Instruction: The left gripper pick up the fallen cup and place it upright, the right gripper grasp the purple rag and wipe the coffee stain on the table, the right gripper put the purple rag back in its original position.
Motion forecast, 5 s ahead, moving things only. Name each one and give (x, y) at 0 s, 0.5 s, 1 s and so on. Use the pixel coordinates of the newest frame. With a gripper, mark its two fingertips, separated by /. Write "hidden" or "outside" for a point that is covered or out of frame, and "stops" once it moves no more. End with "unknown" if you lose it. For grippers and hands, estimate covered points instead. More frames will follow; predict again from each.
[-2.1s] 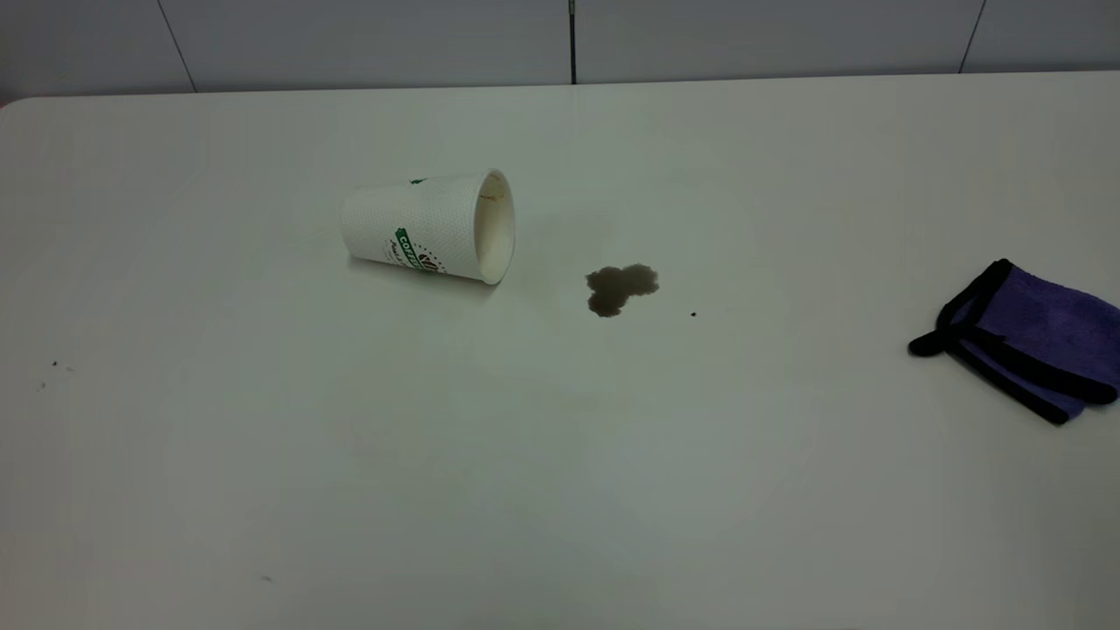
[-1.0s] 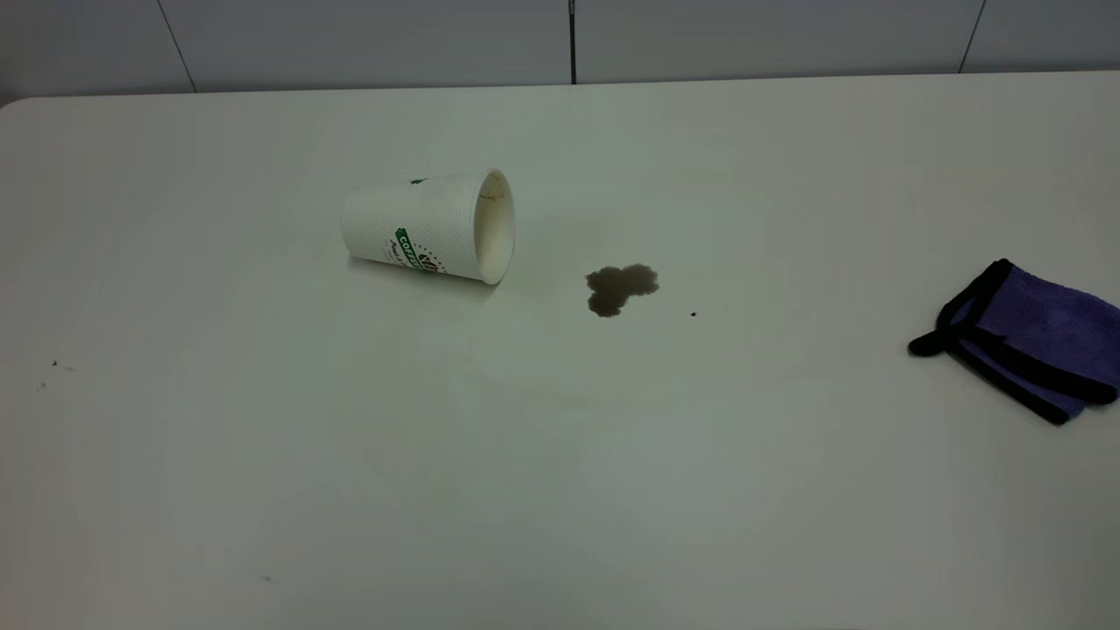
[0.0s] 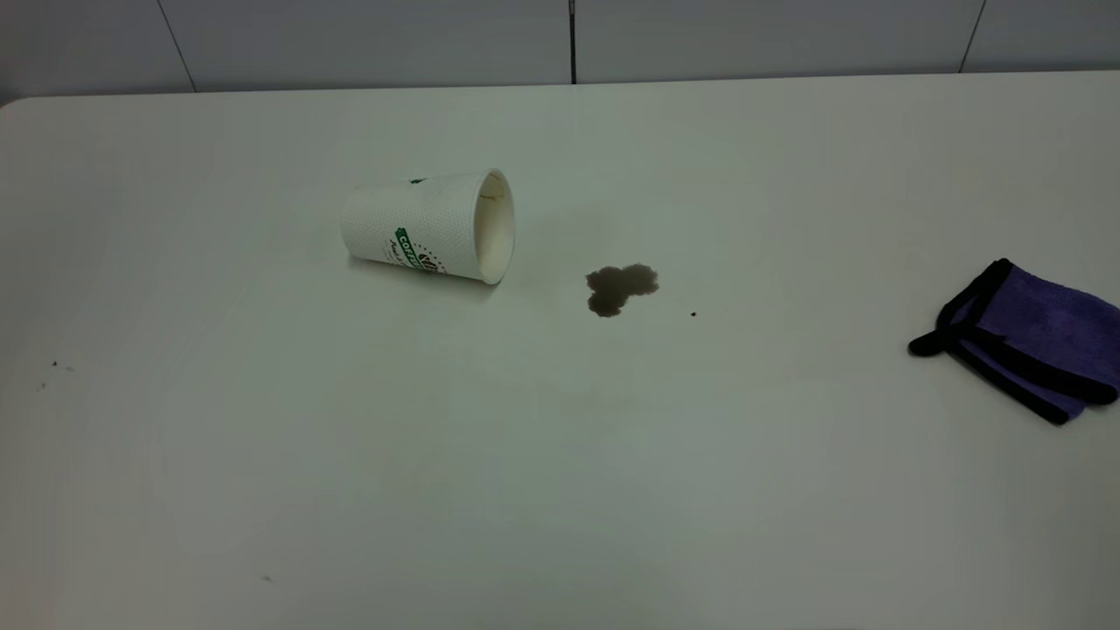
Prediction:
white paper cup: (429, 227) (429, 227) (429, 227) (429, 227) (424, 229) (404, 148) (370, 77) (354, 91) (366, 129) (377, 167) (380, 175)
robot's left gripper: outside outside (264, 52)/(355, 119) (434, 134)/(503, 193) (423, 154)/(480, 212) (406, 135)/(408, 138) outside (308, 11)/(310, 11) (336, 108)/(338, 108) (319, 100)/(363, 97) outside

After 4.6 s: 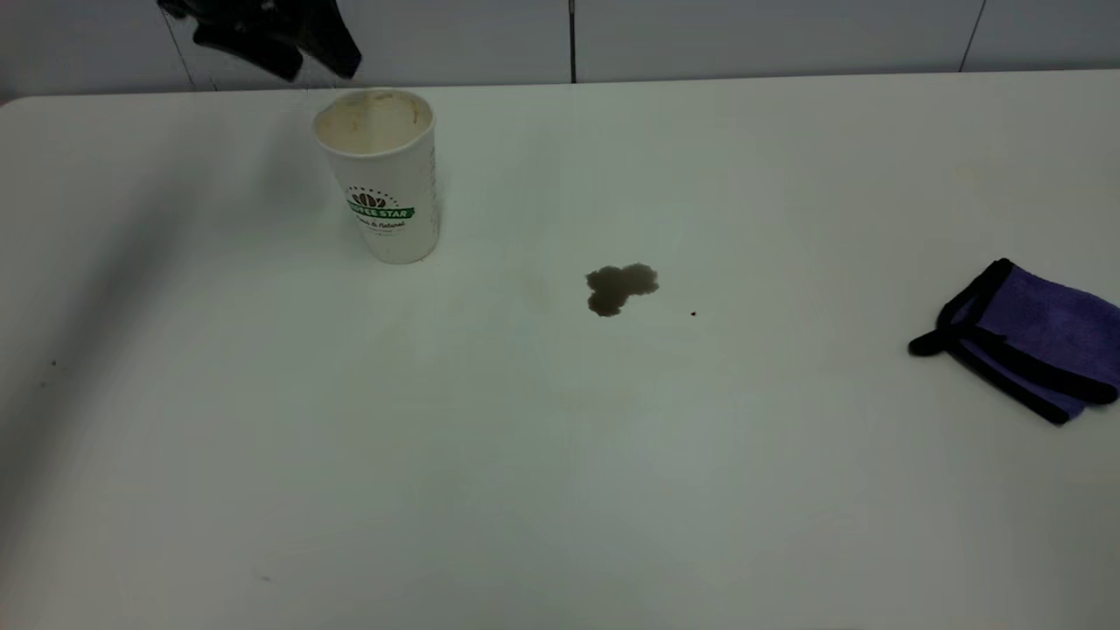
robot's left gripper: (302, 61)/(360, 57) outside outside outside stops
robot's right gripper: outside outside outside outside outside outside outside outside outside outside (1017, 185)/outside

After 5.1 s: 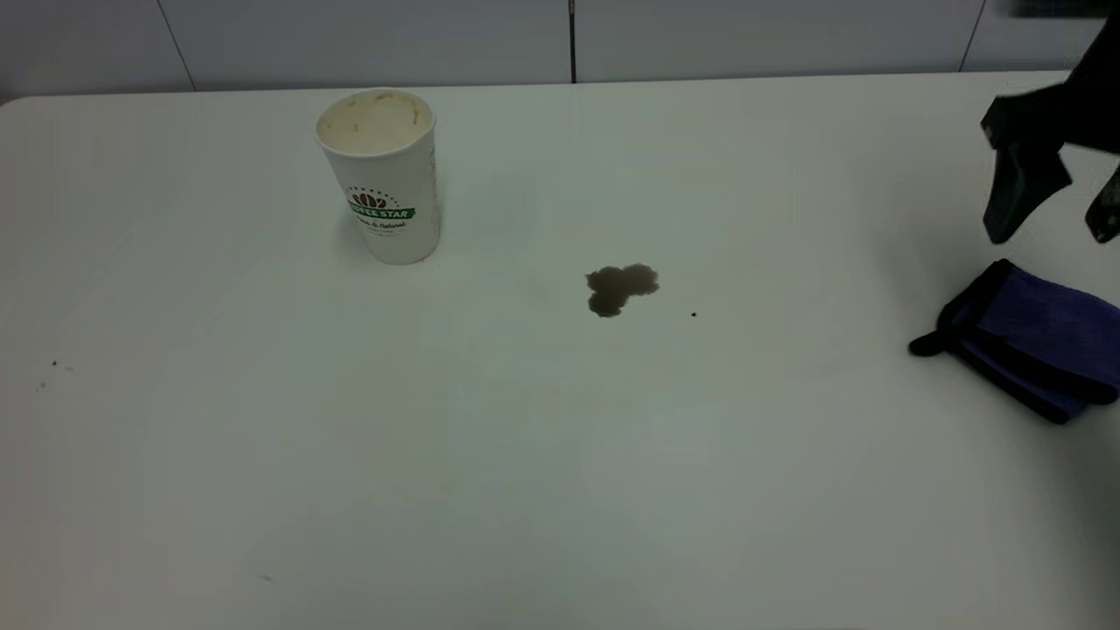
purple rag with black trim: (1029, 341) (1029, 341) (951, 333) (855, 322) (758, 311) (649, 311) (641, 284) (664, 278) (676, 264) (770, 247) (884, 254)
robot's right gripper: (998, 226)/(1100, 224) (1003, 312)/(1098, 310) (1001, 341)/(1072, 339) (998, 343)/(1005, 343) (756, 299)/(762, 298) (584, 288)/(589, 286) (597, 274)/(602, 272) (728, 279)/(734, 278) (619, 255)/(624, 254) (810, 241)/(816, 240) (914, 243)/(954, 244)

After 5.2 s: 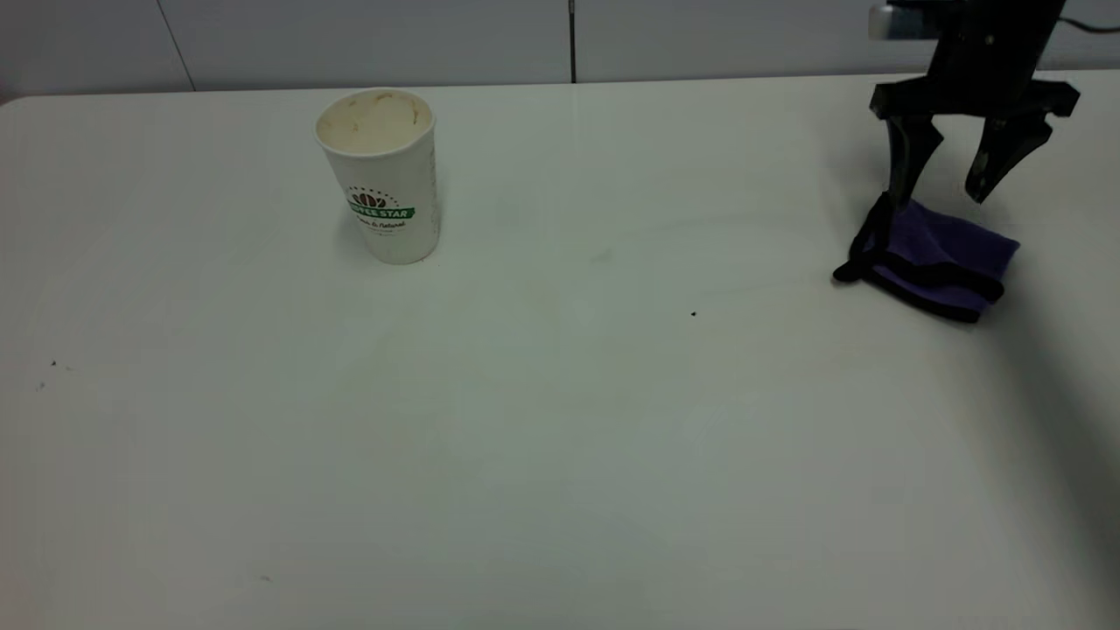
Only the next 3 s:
robot's right gripper: (899, 186)/(975, 183) outside outside outside stops

